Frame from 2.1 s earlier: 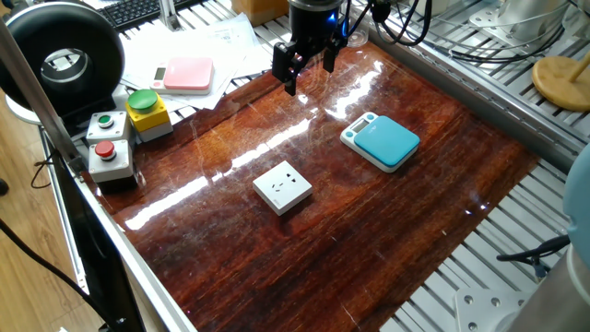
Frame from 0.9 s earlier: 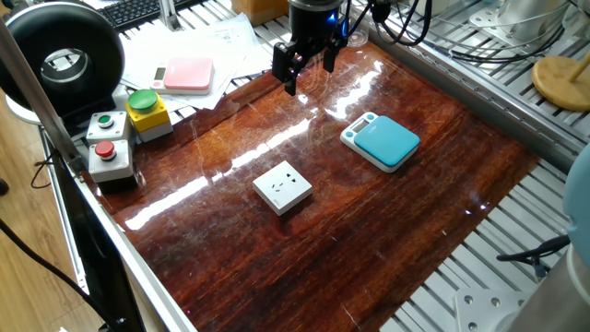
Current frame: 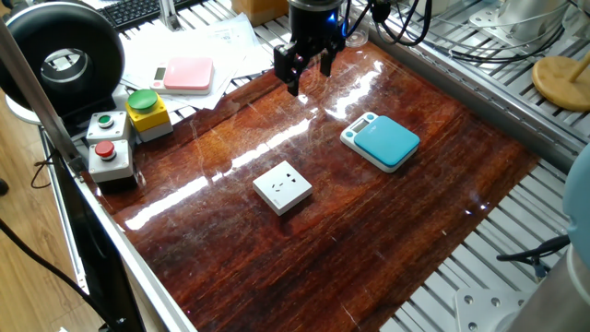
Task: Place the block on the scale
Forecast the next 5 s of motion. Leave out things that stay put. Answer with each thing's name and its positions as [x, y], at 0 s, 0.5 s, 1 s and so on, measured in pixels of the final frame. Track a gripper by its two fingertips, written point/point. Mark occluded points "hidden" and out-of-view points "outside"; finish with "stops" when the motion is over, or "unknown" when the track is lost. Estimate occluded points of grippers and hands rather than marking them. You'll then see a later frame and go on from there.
gripper: [308, 88]/[309, 87] [301, 93]/[302, 93] [299, 98]/[299, 97] [297, 104]/[298, 104] [302, 114]/[302, 113] [305, 117]/[305, 117] [306, 120]/[307, 120] [308, 124]/[309, 124] [306, 129]/[307, 129] [298, 139]/[299, 139] [283, 156]/[290, 152]

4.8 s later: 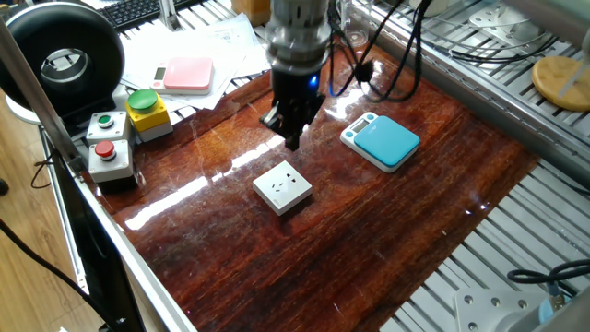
gripper: [292, 147]/[293, 146] [279, 161]/[290, 154] [280, 164]/[293, 155] [303, 164]/[304, 164] [307, 164]/[308, 163] [300, 172]/[316, 162] [290, 175]/[322, 151] [288, 175]/[319, 150] [276, 180]/[308, 156] [270, 185]/[302, 161] [267, 184]/[300, 163]

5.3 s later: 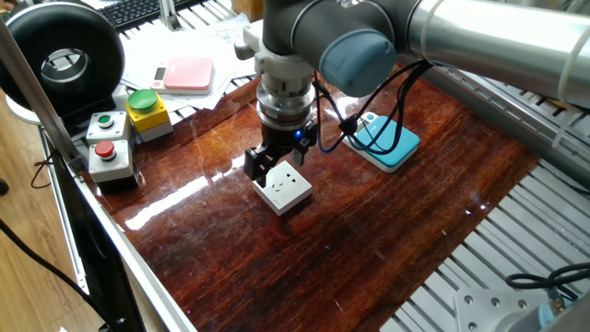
gripper: [262, 182]/[296, 164] [262, 179]/[298, 160] [262, 179]/[297, 159] [268, 177]/[303, 156] [272, 184]/[306, 163] [267, 193]/[300, 173] [267, 195]/[301, 175] [270, 195]/[303, 174] [269, 196]/[303, 175] stops

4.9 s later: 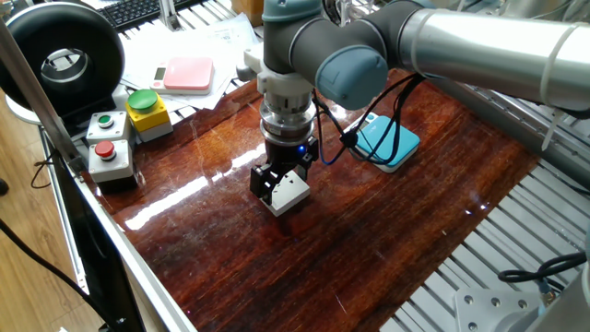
white square socket block: [280, 189] [281, 187] [282, 185] [296, 172] [310, 159] [317, 148] [339, 129] [366, 118] [378, 121] [381, 125] [382, 127]
gripper: [267, 200]/[300, 179] [266, 201]/[299, 181] [284, 193]/[285, 193] [295, 179]/[295, 178] [315, 162]/[315, 161] [319, 156]/[320, 156] [346, 130]/[347, 130] [370, 123]/[370, 123] [382, 127]/[382, 127] [381, 132]/[382, 131] [382, 134]/[383, 134]

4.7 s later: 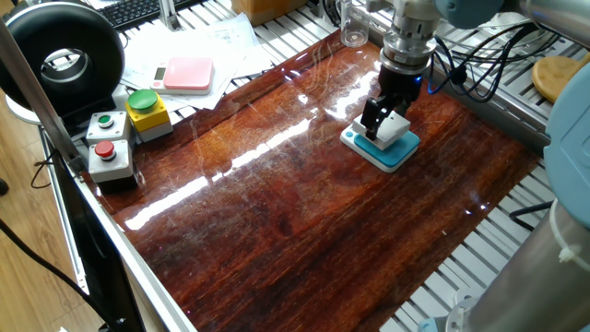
gripper: [382, 133]/[382, 133] [383, 135]/[383, 135] [384, 137]/[388, 135] [379, 140]/[390, 133] [377, 141]/[390, 131] [375, 142]/[389, 131] [374, 142]/[390, 130] [375, 143]/[393, 128] [376, 143]/[395, 124] stops

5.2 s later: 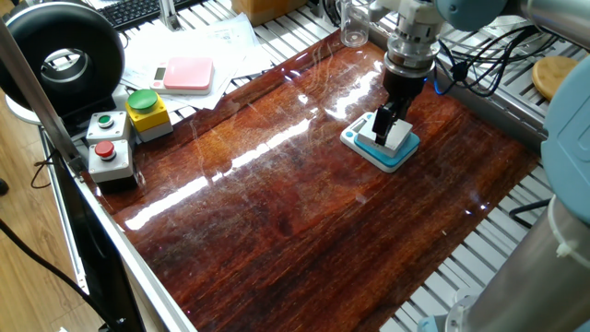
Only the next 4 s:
gripper: [379, 142]/[397, 122] [380, 141]/[398, 120] [380, 134]/[396, 116] [366, 126]/[368, 125] [348, 116]/[350, 114] [344, 114]/[348, 112] [331, 121]/[333, 120] [331, 123]/[331, 123] [334, 124]/[335, 124]

